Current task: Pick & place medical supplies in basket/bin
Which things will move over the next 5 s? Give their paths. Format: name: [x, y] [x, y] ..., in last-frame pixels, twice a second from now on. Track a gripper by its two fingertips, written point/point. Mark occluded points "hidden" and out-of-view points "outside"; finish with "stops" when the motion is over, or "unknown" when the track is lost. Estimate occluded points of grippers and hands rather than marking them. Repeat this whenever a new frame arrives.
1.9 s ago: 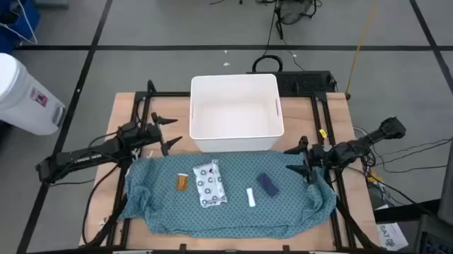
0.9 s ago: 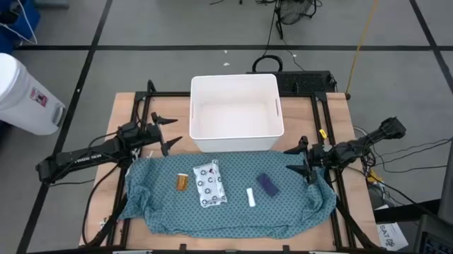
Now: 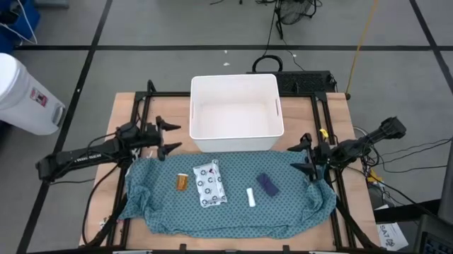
robot's left gripper: [182, 128]/[183, 144] [186, 138]/[184, 154] [186, 143]/[183, 159] [187, 145]/[183, 160] [186, 146]/[184, 160] [186, 140]/[186, 153] stops
robot's right gripper: [289, 166]/[286, 152] [279, 168]/[279, 156] [276, 169]/[275, 158] [274, 166]/[275, 155] [261, 171]/[262, 159] [236, 187]/[239, 175] [220, 188]/[226, 181] [218, 183]/[225, 177] [217, 188]/[223, 183] [218, 186]/[221, 183] [218, 188]/[218, 188]

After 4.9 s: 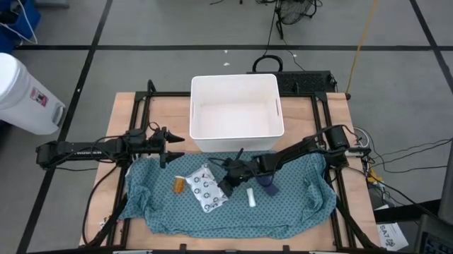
white patterned packet: [207, 188] [212, 188] [212, 188] [212, 188] [212, 188] [208, 191] [207, 192] [213, 178] [222, 142] [231, 107] [240, 95]
robot's right gripper: [218, 187]/[218, 187] [216, 187]/[216, 187] [221, 188]/[222, 185] [218, 189]/[224, 177] [218, 192]/[224, 183] [218, 190]/[219, 189] [215, 191]/[215, 191] [223, 178]/[223, 178] [234, 145]/[234, 145] [240, 105]/[240, 105] [247, 88]/[247, 88]

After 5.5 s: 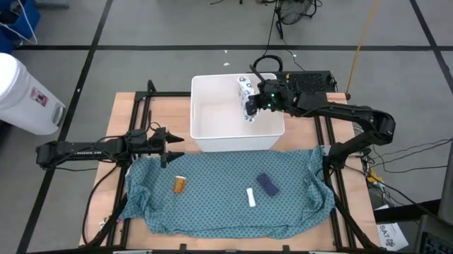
white patterned packet: [248, 99] [254, 103] [259, 100] [260, 103] [259, 109] [257, 116] [253, 119] stops
white plastic bin: [237, 112] [244, 109] [246, 109] [246, 109] [246, 109] [247, 109] stops
robot's left gripper: [185, 140]/[186, 153] [185, 140]/[186, 153] [185, 140]/[186, 153] [185, 139]/[186, 152] [184, 138]/[186, 151] [185, 137]/[186, 150] [184, 137]/[186, 151] [185, 138]/[186, 151] [184, 139]/[186, 152] [185, 143]/[186, 155] [185, 154]/[185, 163]
robot's right gripper: [249, 96]/[249, 96] [257, 98]/[257, 98] [259, 94]/[259, 94] [263, 99]/[263, 99] [258, 100]/[258, 100] [260, 112]/[260, 112] [264, 119]/[264, 119] [254, 109]/[257, 108] [244, 101]/[249, 94] [238, 142]/[241, 132] [239, 160]/[241, 150]

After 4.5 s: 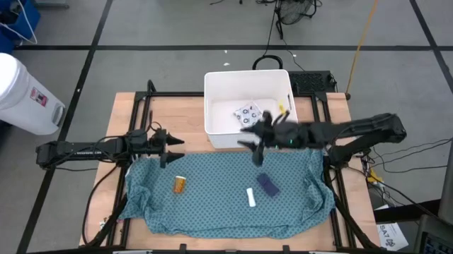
orange pill bottle with white cap: [179, 184] [179, 184] [179, 184] [179, 184] [179, 184] [179, 184] [180, 183] [181, 182] [183, 179] [190, 167] [198, 152]
robot's left gripper: [185, 143]/[186, 155] [185, 154]/[185, 163] [184, 161]/[183, 168] [184, 172]/[190, 182] [173, 178]/[184, 186] [175, 179]/[187, 188] [175, 180]/[186, 187] [179, 180]/[185, 184] [183, 177]/[189, 182] [193, 164]/[197, 171] [202, 150]/[206, 158]
robot's right gripper: [238, 142]/[241, 132] [239, 160]/[241, 150] [240, 166]/[241, 156] stops

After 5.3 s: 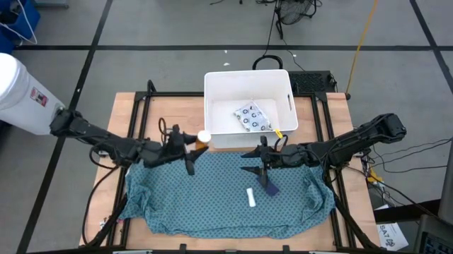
orange pill bottle with white cap: [202, 140] [205, 131] [214, 134] [216, 134] [217, 135] [217, 135] [217, 135] [217, 134] [218, 129] [224, 114] [231, 99]
robot's left gripper: [206, 136]/[210, 145] [208, 125]/[212, 134] [217, 129]/[221, 139] [220, 129]/[223, 138] [220, 130]/[223, 140] [220, 130]/[224, 140] [220, 131]/[224, 141] [219, 129]/[223, 139] [214, 124]/[223, 141] [214, 140]/[221, 157] [213, 159]/[216, 179]
robot's right gripper: [241, 167]/[241, 157] [235, 156]/[235, 146] [232, 141]/[233, 129] [223, 142]/[225, 128] [216, 141]/[217, 127] [214, 142]/[215, 129] [213, 138]/[214, 130] [213, 138]/[214, 130] [214, 134]/[215, 126] [218, 115]/[220, 109] [227, 99]/[230, 93]

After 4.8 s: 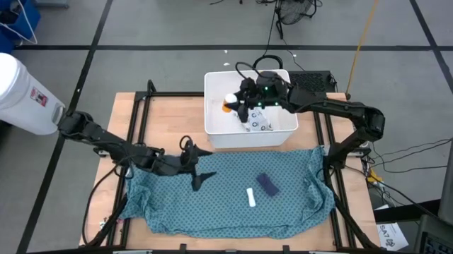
orange pill bottle with white cap: [229, 102] [233, 94] [234, 94] [232, 99] [231, 104] [231, 108] [232, 114] [230, 115] stops
robot's left gripper: [213, 153]/[218, 172] [212, 163]/[215, 182] [212, 161]/[214, 181] [210, 152]/[212, 173] stops
robot's right gripper: [225, 104]/[227, 98] [231, 93]/[234, 87] [227, 92]/[230, 87] [225, 99]/[227, 94] [227, 105]/[229, 99] [227, 109]/[229, 104] [228, 115]/[230, 110] [223, 116]/[225, 110] [224, 117]/[225, 111] [223, 118]/[226, 110] [220, 114]/[223, 104]

